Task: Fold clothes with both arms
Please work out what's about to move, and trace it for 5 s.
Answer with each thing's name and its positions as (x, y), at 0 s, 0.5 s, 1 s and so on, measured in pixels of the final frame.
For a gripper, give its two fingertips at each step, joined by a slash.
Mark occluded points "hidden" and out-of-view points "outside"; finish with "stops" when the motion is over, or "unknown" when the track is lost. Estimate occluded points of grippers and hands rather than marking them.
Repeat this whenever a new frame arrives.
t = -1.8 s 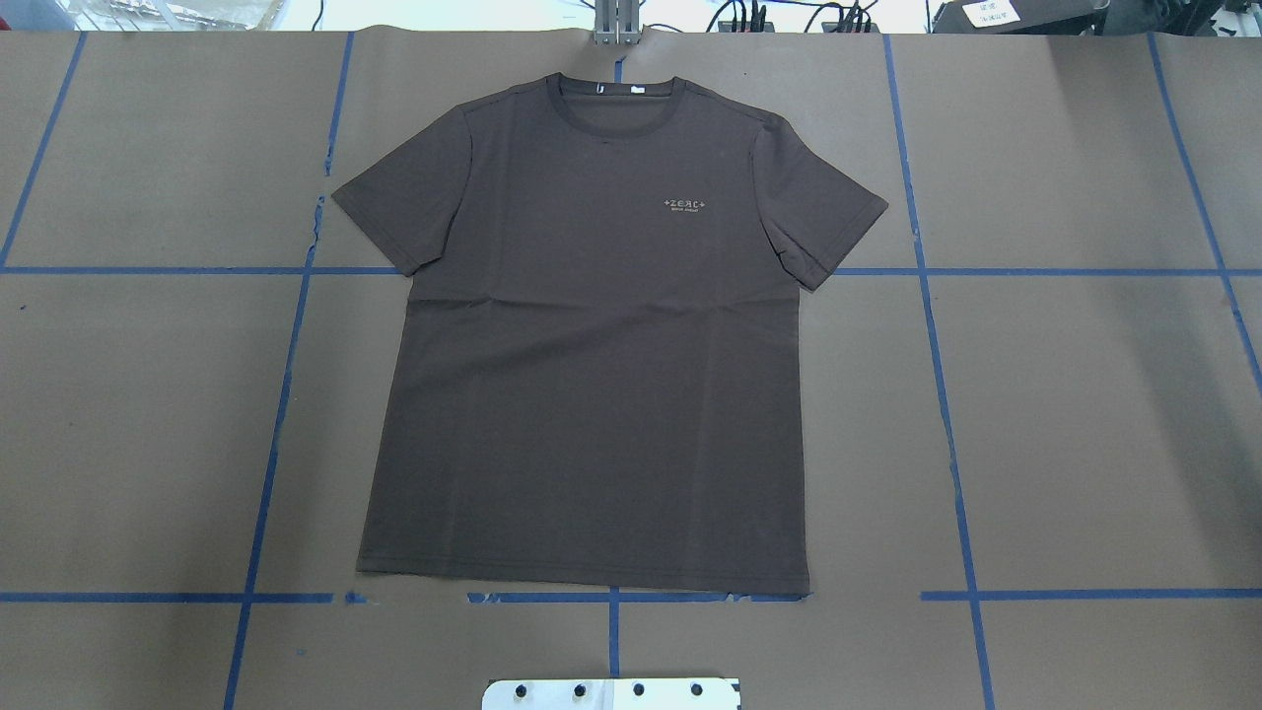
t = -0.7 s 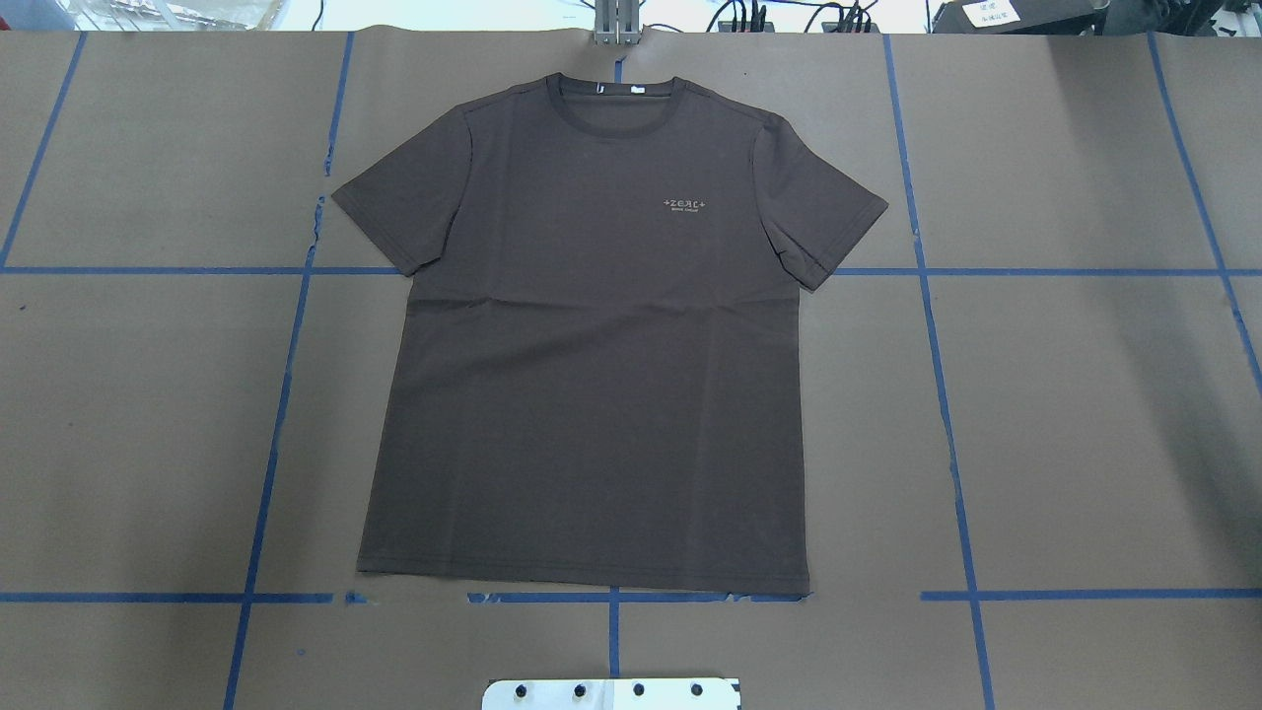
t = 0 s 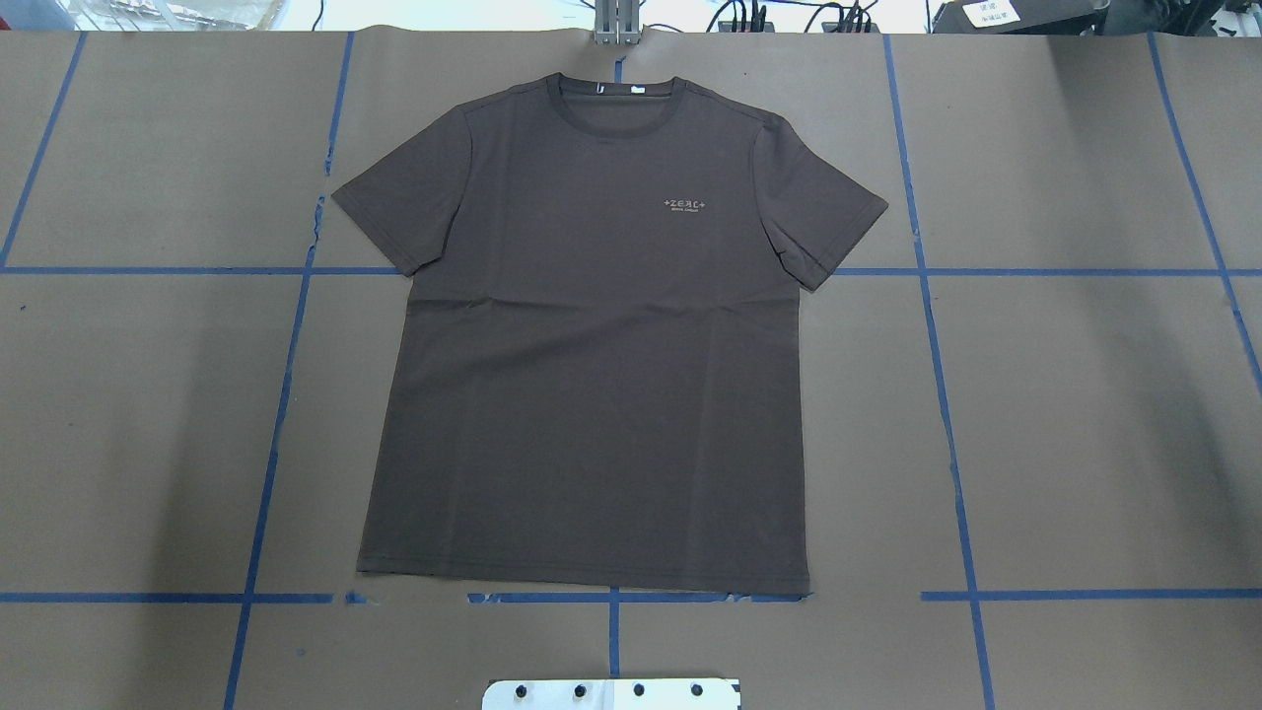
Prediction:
robot's right gripper: (1260, 145)/outside (995, 106)/(1066, 99) (874, 134)/(928, 136) (861, 179)/(906, 178) (866, 194)/(904, 193) (862, 198)/(896, 197) (859, 203)/(892, 201) (865, 204)/(888, 203) (867, 188)/(869, 188) (809, 148)/(811, 148) (749, 162)/(751, 162)

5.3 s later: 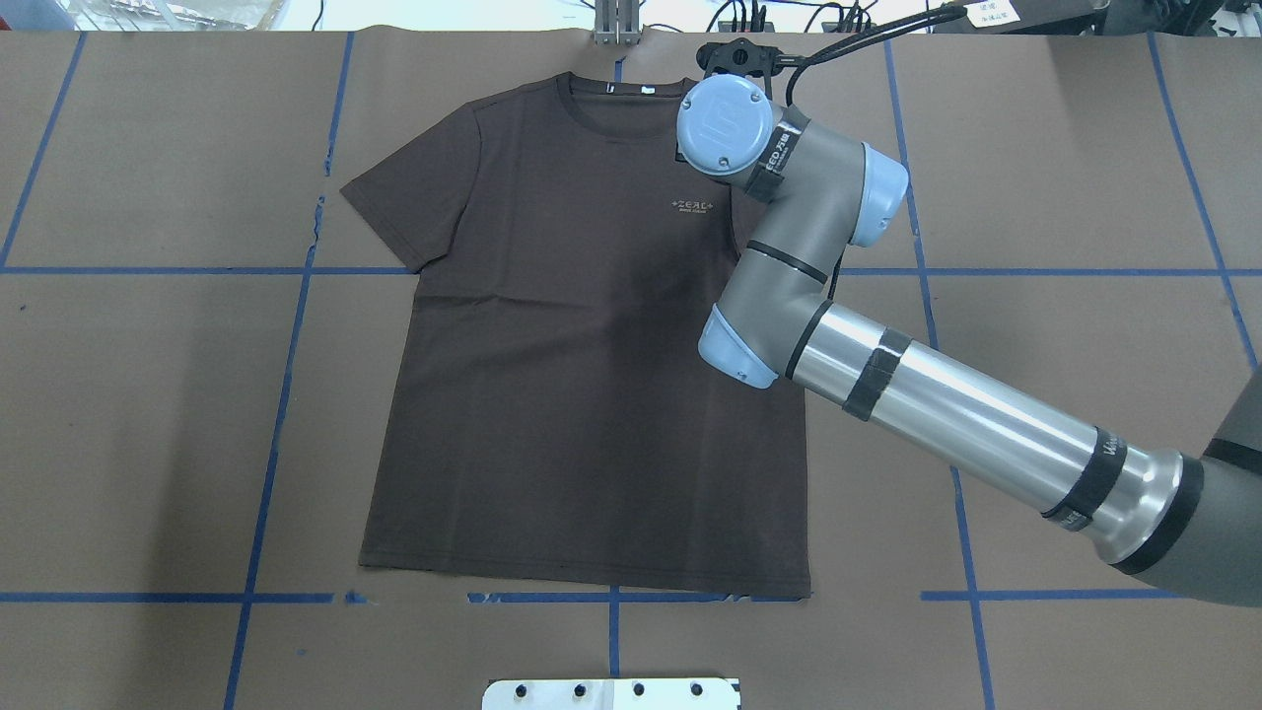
robot's left gripper: outside outside outside outside/(26, 116) (150, 110)/(215, 121) (250, 137)/(307, 138) (294, 160)/(343, 161) (331, 181)/(371, 180) (334, 188)/(370, 188) stops
robot's right gripper: (731, 162)/(733, 162) (698, 171)/(717, 172) (689, 149)/(751, 148) (795, 96)/(869, 88) (907, 90)/(982, 83) (919, 94)/(994, 87) (922, 96)/(997, 89) (924, 98)/(999, 91) stops

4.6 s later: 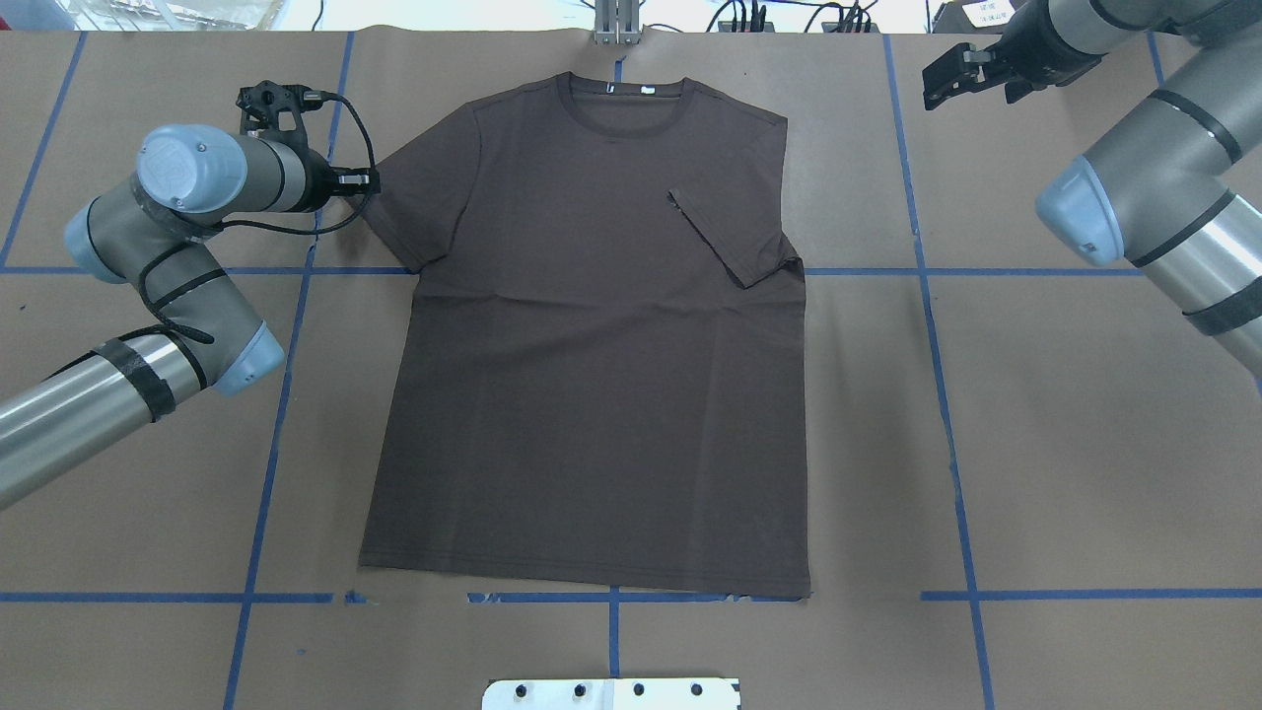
robot's left gripper: (341, 187)/(376, 186) (341, 186)/(376, 186) (341, 187)/(375, 186) (344, 186)/(372, 185) (348, 183)/(368, 182) (373, 169)/(374, 169) (424, 161)/(424, 161) (497, 189)/(498, 189) (487, 200)/(517, 197) (448, 204)/(514, 204) (411, 293)/(480, 297)
robot's right gripper: (928, 102)/(1003, 95) (930, 103)/(1005, 96) (930, 103)/(1005, 96) (930, 103)/(1005, 96) (930, 104)/(1005, 97) (929, 104)/(1004, 97) (928, 104)/(1003, 98) (929, 105)/(1004, 98) (930, 107)/(1004, 101) (868, 134)/(944, 136) (760, 306)/(837, 318)

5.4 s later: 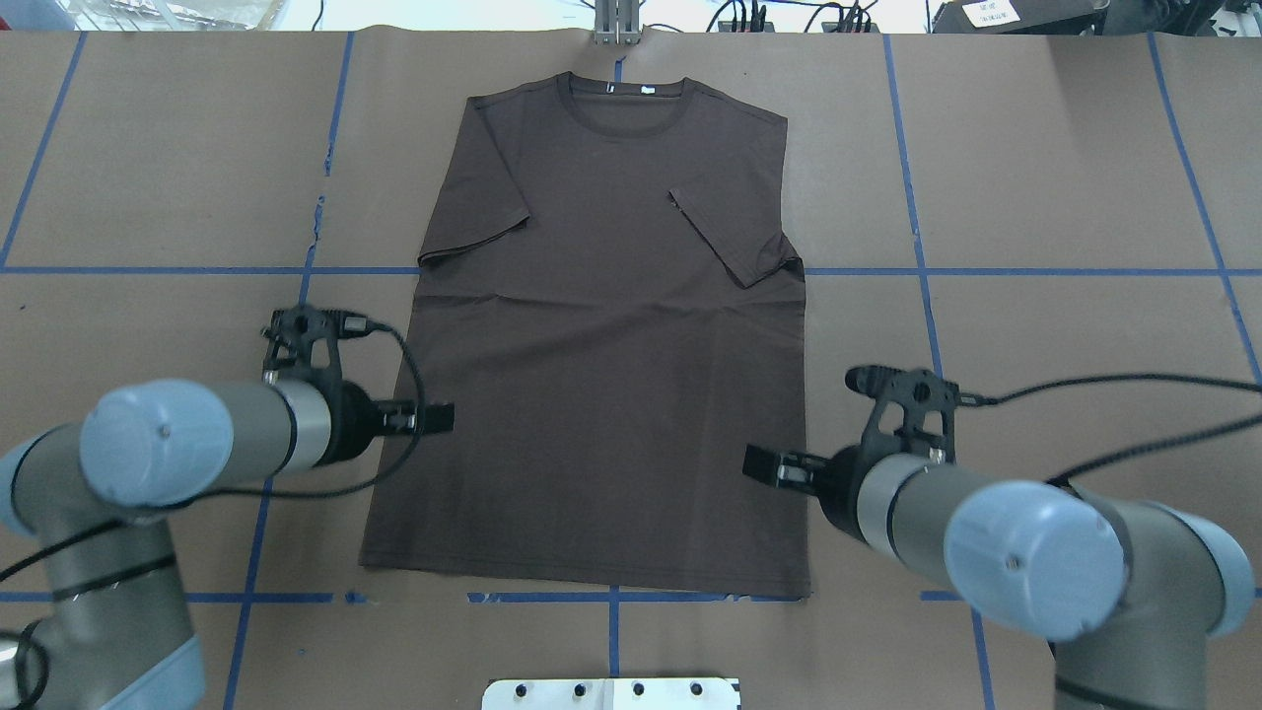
robot's left gripper: (380, 410)/(450, 413) (358, 515)/(419, 515) (357, 543)/(405, 542) (359, 548)/(402, 548) (372, 549)/(394, 549) (383, 547)/(385, 547) stops
robot's right gripper: (757, 456)/(834, 470) (768, 507)/(847, 522) (766, 508)/(845, 523) (765, 508)/(845, 523) (764, 507)/(845, 523) (753, 526)/(828, 542) (747, 550)/(807, 564) (758, 558)/(811, 569) (767, 565)/(817, 575) stops

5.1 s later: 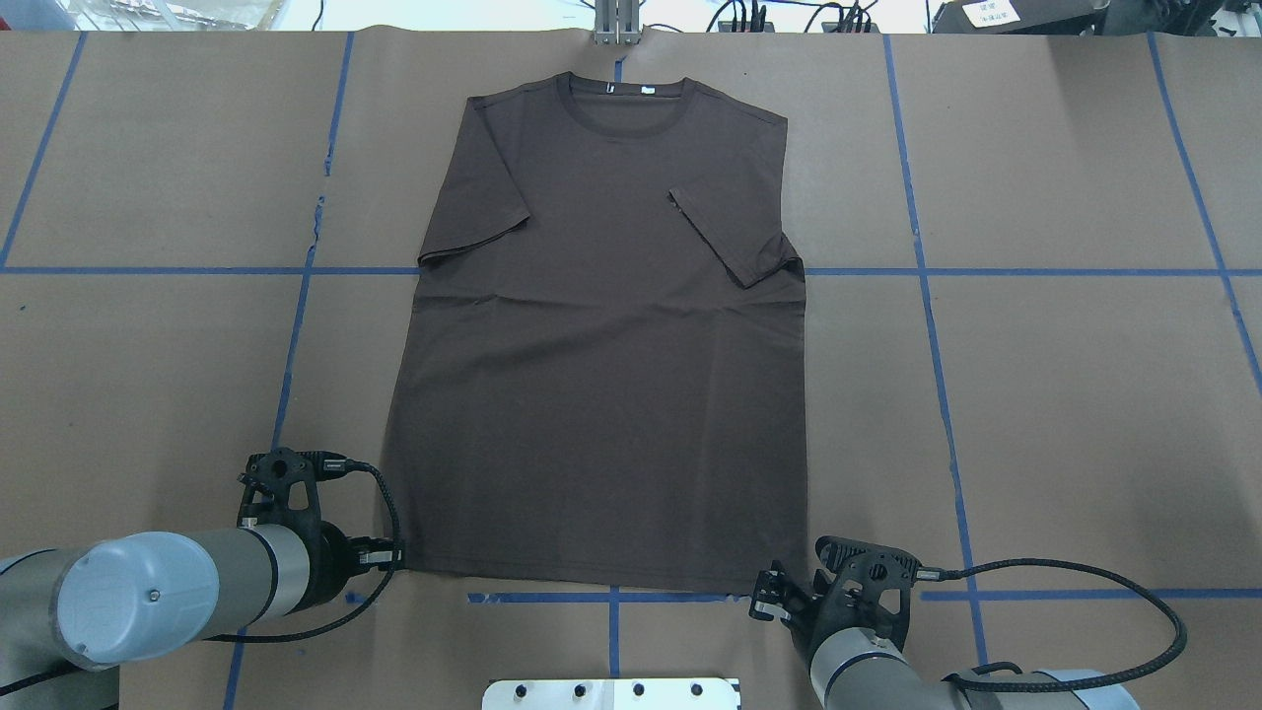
dark brown T-shirt: (603, 339) (603, 339) (607, 352) (606, 372) (599, 391) (592, 378) (586, 342) (586, 336) stops
robot's left gripper: (393, 546)/(394, 546) (393, 546)/(394, 546) (393, 550)/(395, 550) (329, 616)/(331, 616) (321, 553)/(324, 553) (358, 322)/(360, 322) (364, 230)/(366, 230) (395, 218)/(397, 219) (400, 215)/(402, 215) (401, 212)/(405, 213) (389, 227)/(440, 233)
robot's right gripper: (776, 568)/(812, 575) (791, 567)/(791, 567) (805, 566)/(806, 566) (865, 596)/(866, 596) (848, 524)/(849, 524) (810, 384)/(811, 384) (794, 282)/(795, 282) (774, 248)/(774, 248) (775, 241)/(775, 241) (783, 231)/(784, 232) (759, 225)/(801, 232)

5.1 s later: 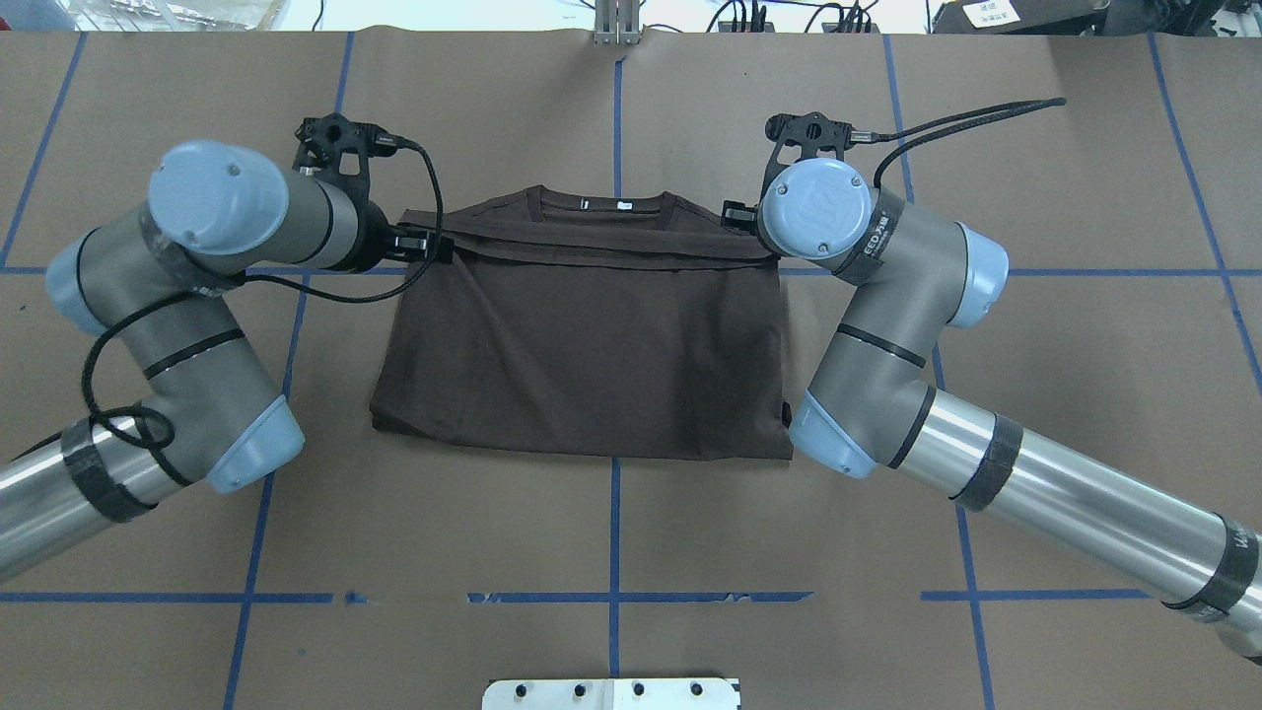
dark brown T-shirt: (586, 329) (586, 329) (586, 329) (580, 327) (568, 323) (557, 319) (534, 298) (507, 273) (480, 247) stops
robot's left gripper: (379, 251)/(442, 259) (349, 369)/(415, 377) (355, 405)/(406, 410) (383, 420)/(403, 421) (394, 421)/(395, 421) (326, 337)/(326, 338) (308, 193)/(309, 194) (328, 109)/(329, 109) (300, 129)/(342, 139) (283, 142)/(345, 156) (285, 145)/(347, 158)
robot's right gripper: (750, 223)/(804, 231) (739, 221)/(809, 230) (739, 220)/(810, 229) (740, 220)/(811, 229) (742, 221)/(813, 229) (747, 224)/(818, 233) (747, 222)/(818, 231) (738, 219)/(809, 229) (688, 217)/(755, 237) (629, 242)/(672, 259) (616, 264)/(652, 277)

